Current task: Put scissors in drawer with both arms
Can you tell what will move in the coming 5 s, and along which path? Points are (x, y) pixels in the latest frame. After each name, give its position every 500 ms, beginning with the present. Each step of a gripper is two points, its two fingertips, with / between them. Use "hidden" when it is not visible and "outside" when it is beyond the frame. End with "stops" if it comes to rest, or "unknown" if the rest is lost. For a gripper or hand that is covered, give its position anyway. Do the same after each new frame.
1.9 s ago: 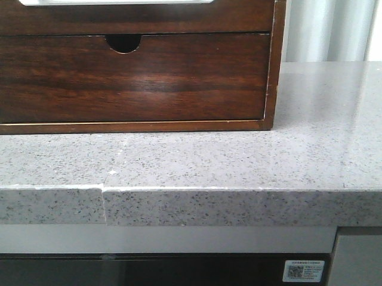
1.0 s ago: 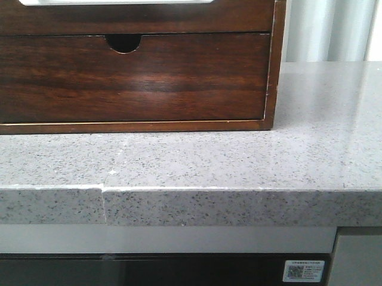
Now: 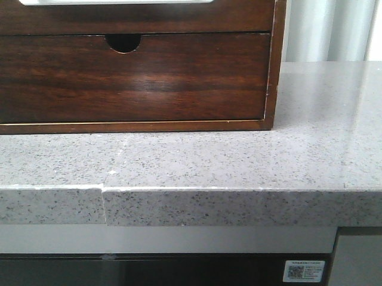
dark wooden drawer with white handle: (136, 17) (136, 17) (136, 17) (136, 17) (136, 17) (136, 17) (136, 17) (138, 16) (143, 18) (155, 23) (156, 27)
left gripper: outside outside outside outside outside (41, 22)/(35, 14) (58, 14)/(52, 8) (68, 5)/(63, 1) outside outside outside

